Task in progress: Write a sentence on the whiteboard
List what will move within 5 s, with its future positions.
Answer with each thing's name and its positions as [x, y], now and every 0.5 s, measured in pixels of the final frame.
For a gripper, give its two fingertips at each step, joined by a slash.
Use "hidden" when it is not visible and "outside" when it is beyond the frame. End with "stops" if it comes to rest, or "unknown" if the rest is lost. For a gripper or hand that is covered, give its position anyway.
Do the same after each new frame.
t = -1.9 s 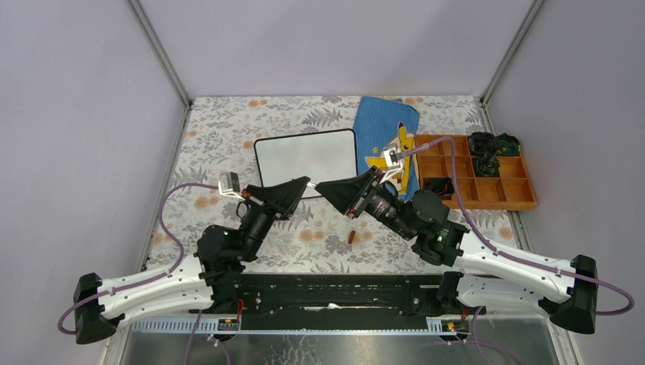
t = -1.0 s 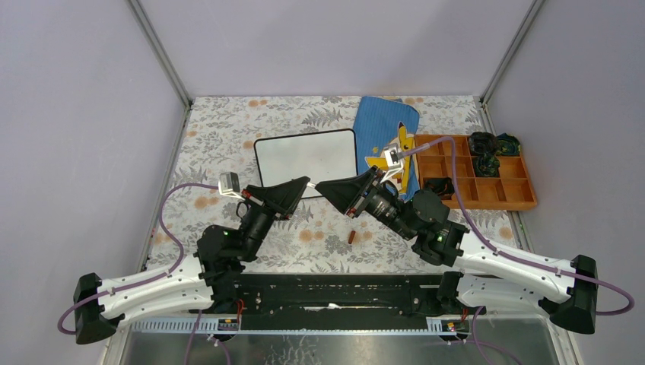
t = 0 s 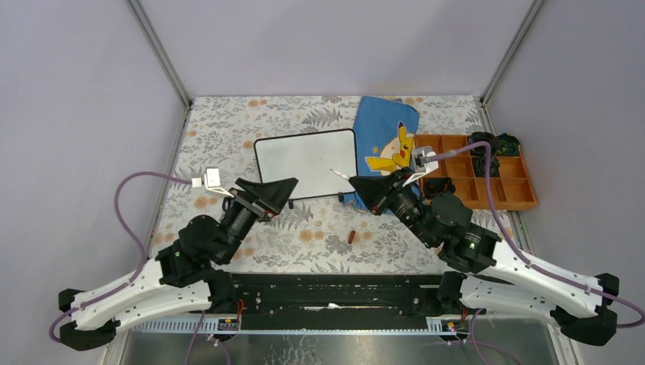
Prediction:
white marker pen: [348, 178] [356, 187] [364, 196] [364, 200] [355, 198] [344, 197] [338, 196] [350, 198] [360, 198] [365, 199] [367, 200]
robot's left gripper: [286, 186]/[297, 180] [257, 189]/[287, 190] [240, 184]/[267, 177] [238, 183]/[261, 173] [233, 179]/[254, 165] [237, 167]/[260, 158] [243, 181]/[263, 172] [277, 202]/[295, 198] [283, 211]/[300, 209] [285, 207]/[296, 205] [290, 204]/[294, 203]
robot's right gripper: [352, 177]/[353, 177] [369, 190]/[372, 189] [369, 195]/[372, 195] [363, 198]/[366, 197] [353, 194]/[355, 193] [344, 192]/[346, 191] [334, 193]/[336, 192] [348, 195]/[350, 194] [360, 194]/[362, 193] [365, 196]/[367, 195] [366, 197]/[369, 196]

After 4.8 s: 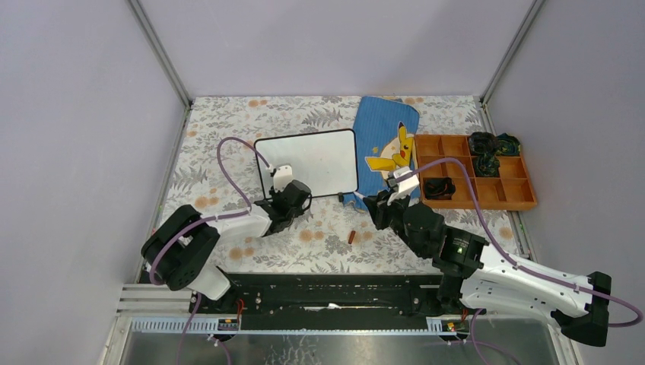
whiteboard with black frame: [305, 164] [309, 164] [313, 174] [318, 178] [321, 180] stops
white marker pen: [367, 200] [368, 200] [369, 201] [369, 201] [369, 201] [369, 201] [367, 201] [362, 203] [356, 204] [353, 205] [348, 206]
robot's left gripper: [288, 205]/[296, 203] [293, 205]/[295, 204] [298, 214]/[300, 214] [302, 221]/[304, 220] [307, 220]/[309, 220] [303, 223]/[320, 220] [274, 200]/[300, 195] [261, 180]/[276, 175] [258, 174]/[273, 172] [248, 169]/[265, 161] [254, 174]/[270, 168]
robot's right gripper: [365, 197]/[368, 196] [367, 197]/[369, 196] [368, 198]/[371, 197] [368, 199]/[371, 198] [368, 199]/[371, 198] [369, 199]/[371, 198] [368, 200]/[371, 199] [361, 200]/[363, 199] [356, 201]/[358, 200] [353, 202]/[355, 201] [348, 204]/[350, 202]

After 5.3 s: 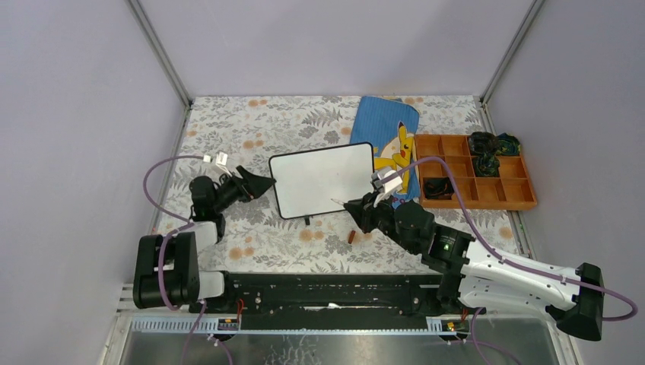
white marker pen: [346, 206] [342, 206] [332, 206] [326, 206] [328, 207] [328, 205] [317, 202] [307, 199] [298, 195] [293, 190] [294, 185]
robot's left gripper: [264, 179]/[274, 176] [273, 177]/[278, 177] [276, 179]/[281, 179] stops
robot's right gripper: [346, 203]/[348, 202] [346, 203]/[348, 201] [333, 202]/[335, 201] [325, 204]/[327, 202] [327, 204]/[329, 203] [332, 204]/[334, 202] [329, 204]/[331, 203] [310, 190]/[312, 189] [293, 182]/[295, 181] [292, 178]/[294, 177] [292, 172]/[295, 171]

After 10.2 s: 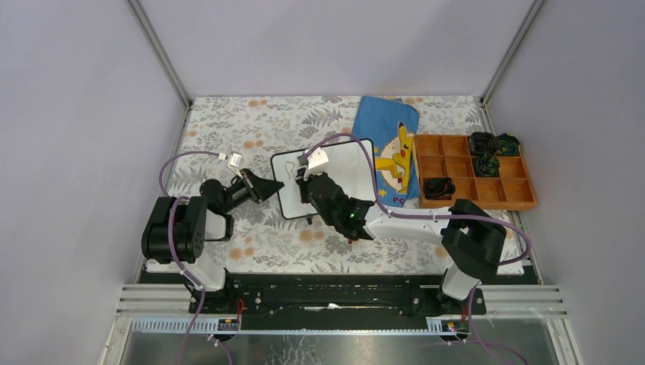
white marker pen: [300, 180] [299, 180] [304, 187] [310, 187] [314, 185] [314, 180] [314, 175] [314, 171] [315, 171] [315, 174] [316, 177]
robot's right gripper: [299, 176]/[301, 175] [297, 177]/[300, 176] [304, 184]/[306, 183] [313, 186]/[315, 185] [312, 179]/[314, 178] [311, 168]/[313, 167] [313, 167]/[315, 167] [313, 168]/[315, 168] [313, 167]/[316, 166] [315, 174]/[318, 173] [315, 174]/[318, 174]

